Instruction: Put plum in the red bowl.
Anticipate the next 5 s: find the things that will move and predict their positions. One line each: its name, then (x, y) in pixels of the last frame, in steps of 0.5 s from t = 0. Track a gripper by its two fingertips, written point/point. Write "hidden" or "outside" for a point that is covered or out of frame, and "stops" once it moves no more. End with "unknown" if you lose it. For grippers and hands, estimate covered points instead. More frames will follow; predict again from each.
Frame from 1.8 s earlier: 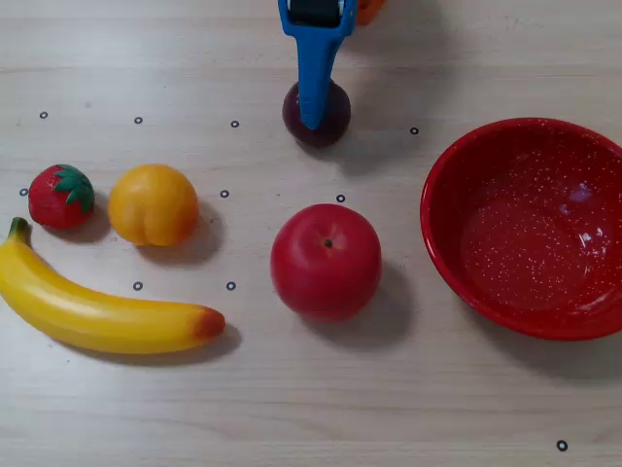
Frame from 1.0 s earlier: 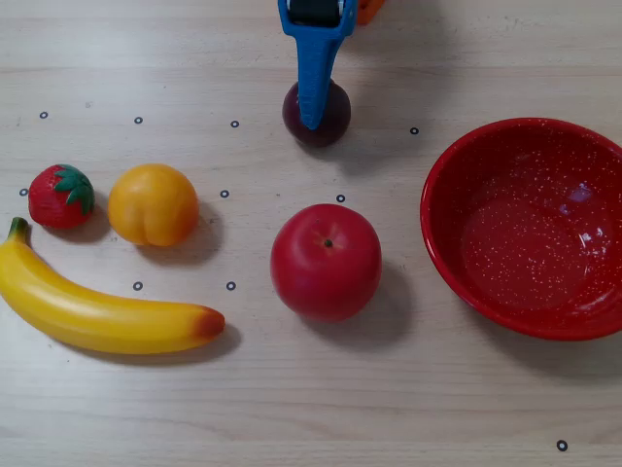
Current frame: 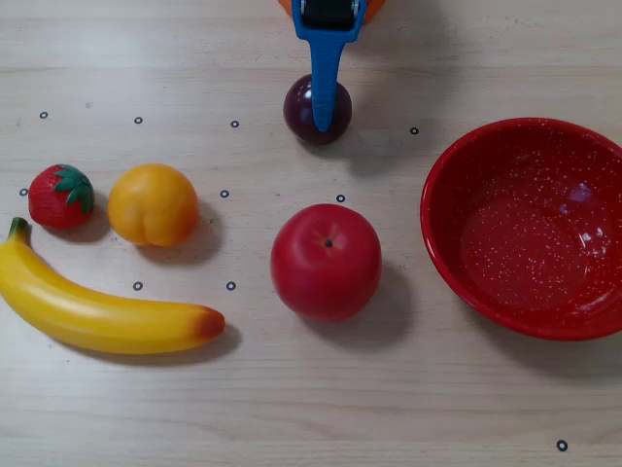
blue robot gripper: (323, 130)/(323, 125) (322, 108)/(322, 104) (314, 67)/(315, 65) (306, 94)/(308, 78) (305, 142)/(308, 90) (310, 150)/(311, 90) (314, 159)/(313, 91) (318, 166)/(316, 92) (322, 173)/(317, 94) (324, 173)/(318, 96) (324, 167)/(318, 97)

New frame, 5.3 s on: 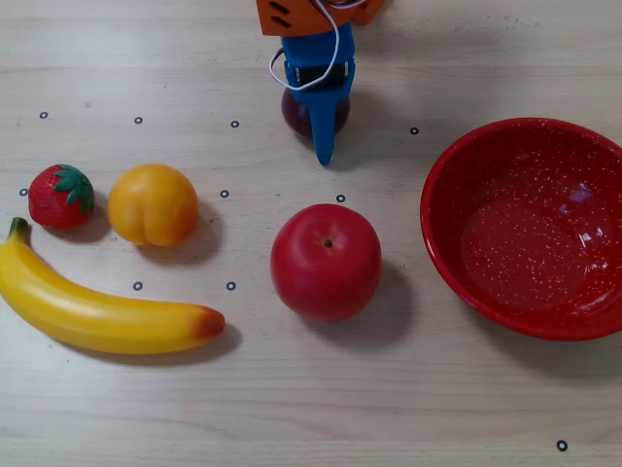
dark purple plum: (315, 108) (314, 108) (309, 112) (304, 88) (397, 89) (531, 106) (546, 122) (558, 204) (556, 266) (535, 282) (567, 281)
blue robot gripper: (325, 163)/(318, 97) (325, 162)/(318, 97) (321, 167)/(313, 102) (313, 151)/(309, 87) (418, 152)/(392, 94) (587, 154)/(502, 126) (608, 164)/(514, 143) (615, 171)/(512, 153) (555, 150)/(482, 133) (443, 112)/(431, 96) (353, 124)/(351, 118)

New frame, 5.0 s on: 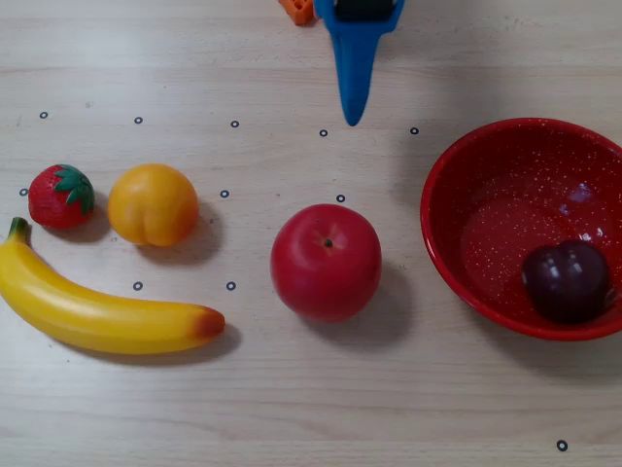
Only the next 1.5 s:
dark purple plum: (567, 281) (564, 281) (551, 284) (552, 284)
blue robot gripper: (353, 124)/(351, 118) (340, 130)/(339, 125) stops

